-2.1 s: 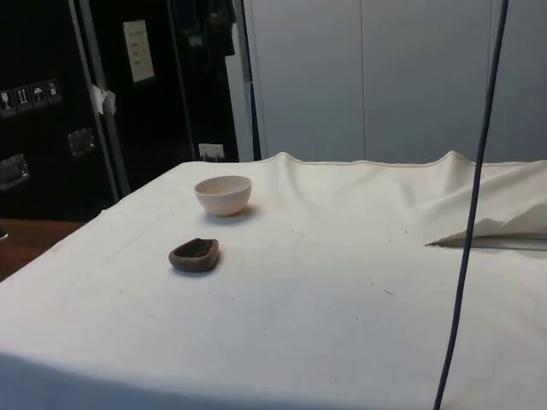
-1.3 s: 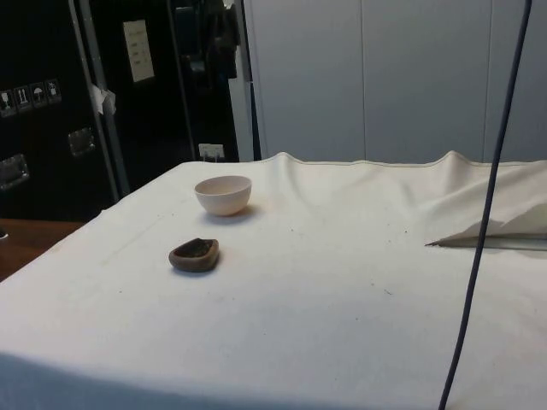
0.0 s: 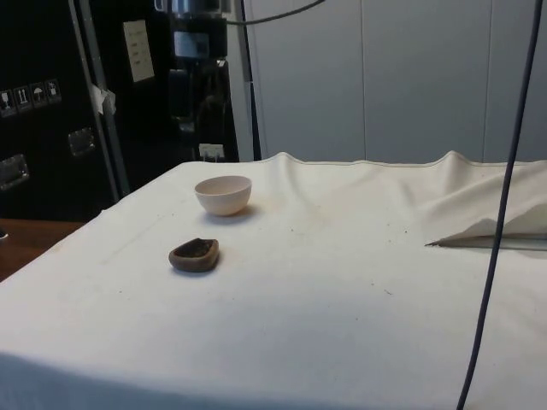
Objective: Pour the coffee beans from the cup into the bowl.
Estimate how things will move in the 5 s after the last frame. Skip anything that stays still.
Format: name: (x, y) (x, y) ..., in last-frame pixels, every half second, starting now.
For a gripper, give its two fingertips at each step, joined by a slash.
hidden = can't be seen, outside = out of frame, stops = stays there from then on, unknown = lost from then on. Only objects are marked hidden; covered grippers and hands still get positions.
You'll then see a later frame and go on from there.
black robot gripper: (190, 150)/(215, 135) (181, 179)/(205, 161) (176, 206)/(201, 185) (170, 232)/(197, 210) (170, 248)/(197, 224) (171, 262)/(197, 236) (172, 275)/(197, 249) (175, 278)/(196, 253) (179, 278)/(194, 255) (183, 276)/(192, 258) (181, 270)/(189, 253)

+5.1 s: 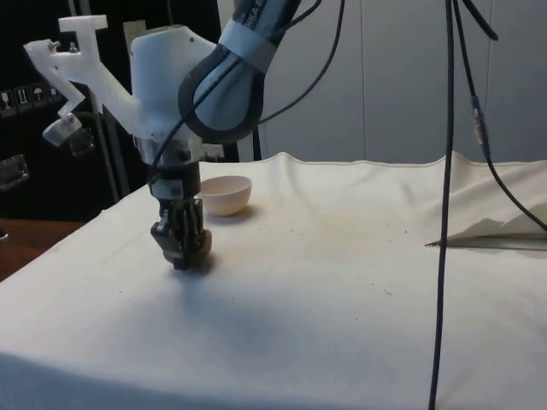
small brown wooden cup: (188, 249) (184, 228) (180, 207) (181, 191) (183, 175) (187, 164) (193, 155) (200, 151) (204, 149) (206, 148) (208, 148)
black robot gripper: (180, 268)/(188, 252) (176, 247)/(185, 231) (173, 226)/(181, 211) (174, 209)/(182, 195) (175, 193)/(184, 179) (178, 179)/(188, 168) (185, 168)/(194, 158) (191, 162)/(201, 153) (194, 157)/(204, 150) (197, 154)/(207, 149) (199, 152)/(209, 149)

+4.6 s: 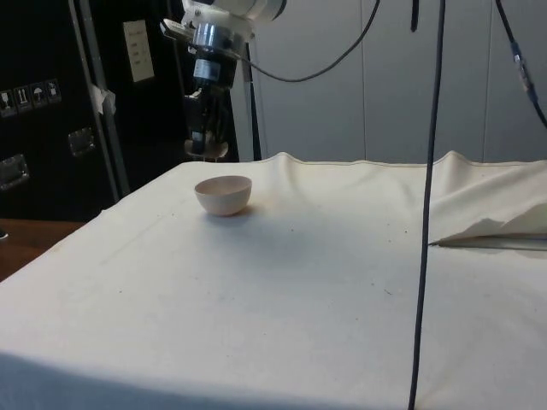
small brown wooden cup: (207, 148) (209, 149) (210, 150) (211, 147) (212, 144) (211, 142) (209, 142) (207, 140) (208, 134) (207, 127) (207, 120)
black robot gripper: (197, 153)/(208, 149) (200, 151)/(209, 149) (201, 151)/(211, 149) (202, 146)/(213, 145) (204, 140)/(214, 142) (203, 135)/(214, 139) (201, 132)/(212, 138) (200, 128)/(211, 136) (202, 119)/(212, 129) (202, 110)/(212, 121) (203, 101)/(213, 114)

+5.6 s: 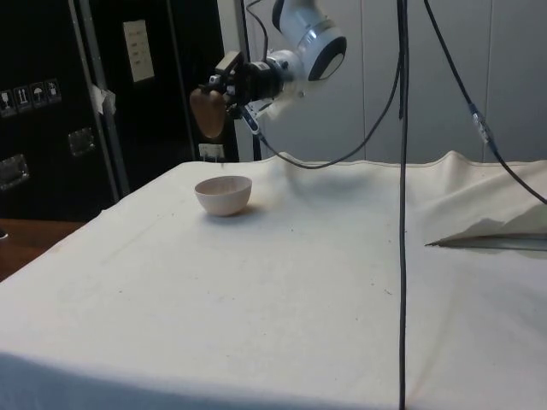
small brown wooden cup: (209, 112) (208, 108) (207, 103) (207, 105) (207, 105) (208, 102) (209, 95) (209, 95) (211, 90) (212, 88) (211, 85)
black robot gripper: (205, 91)/(214, 105) (204, 85)/(213, 100) (203, 79)/(213, 96) (203, 81)/(213, 97) (203, 81)/(213, 97) (203, 78)/(214, 95) (207, 69)/(215, 87) (207, 69)/(215, 87) (209, 64)/(217, 82) (210, 62)/(218, 80) (210, 59)/(217, 77)

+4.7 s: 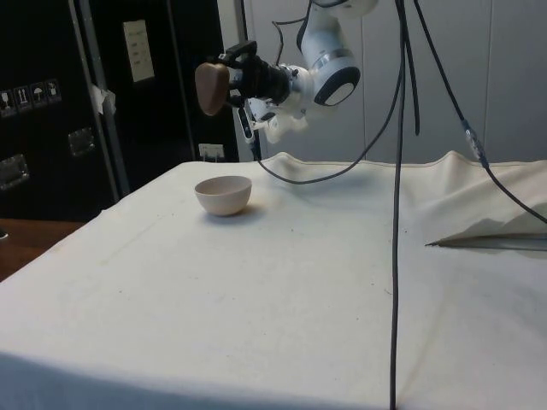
small brown wooden cup: (212, 88) (210, 82) (209, 78) (209, 73) (208, 80) (203, 93) (202, 103) (202, 105) (202, 106) (202, 117) (200, 131)
black robot gripper: (210, 62)/(218, 80) (209, 56)/(216, 75) (209, 51)/(215, 70) (209, 47)/(215, 66) (207, 53)/(214, 73) (202, 66)/(209, 84) (200, 76)/(208, 93) (199, 79)/(207, 96) (200, 80)/(207, 97) (199, 93)/(207, 108) (197, 107)/(204, 121)

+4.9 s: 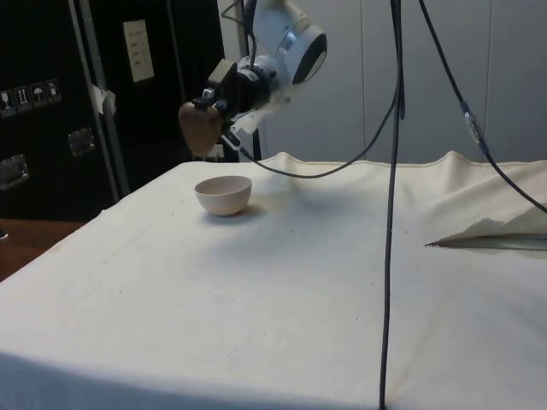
small brown wooden cup: (201, 128) (198, 140) (194, 152) (191, 161) (188, 168) (184, 175) (183, 184) (183, 194) (190, 200) (198, 205) (203, 208)
black robot gripper: (197, 104)/(205, 119) (195, 120)/(202, 132) (192, 135)/(199, 144) (188, 146)/(195, 154) (185, 155)/(192, 161) (181, 164)/(188, 168) (180, 175)/(186, 178) (181, 188)/(185, 188) (189, 196)/(192, 194) (199, 202)/(200, 199) (205, 206)/(204, 202)

